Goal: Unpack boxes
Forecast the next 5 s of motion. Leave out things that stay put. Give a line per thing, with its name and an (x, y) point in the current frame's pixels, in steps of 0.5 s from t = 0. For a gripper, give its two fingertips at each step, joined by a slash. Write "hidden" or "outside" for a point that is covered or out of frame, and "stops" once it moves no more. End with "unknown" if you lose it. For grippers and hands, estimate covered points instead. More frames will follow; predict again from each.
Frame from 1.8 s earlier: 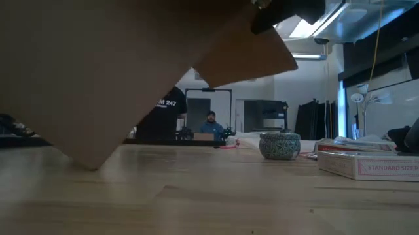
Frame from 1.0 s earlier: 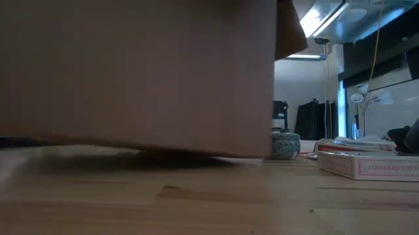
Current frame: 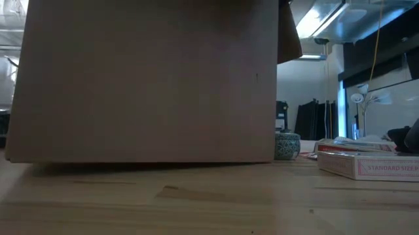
brown cardboard box: (151, 74) (150, 74) (149, 76) (148, 77) (148, 71) (148, 53) (147, 45) (143, 51) (122, 60) (112, 48) (105, 31)
robot's right gripper: (275, 12)/(275, 12) (275, 12)/(275, 12) (272, 11)/(272, 11) (273, 12)/(273, 12) (270, 10)/(270, 10) outside outside outside outside (294, 31)/(299, 27) (273, 81)/(282, 80)

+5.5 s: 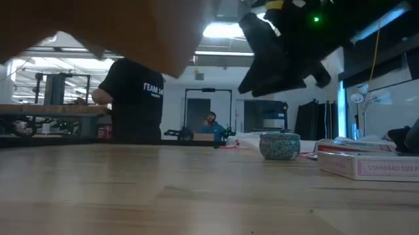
brown cardboard box: (98, 13) (94, 4) (98, 1) (104, 15) (119, 53) (134, 90) (141, 104) (134, 121) (137, 127) stops
robot's left gripper: outside outside outside outside outside (61, 45)/(61, 45) (56, 55)/(56, 50) outside outside outside outside
robot's right gripper: (242, 91)/(254, 95) (223, 87)/(227, 79) (187, 19)/(192, 13) outside outside outside outside (227, 39)/(233, 42) (225, 45)/(230, 49) outside outside

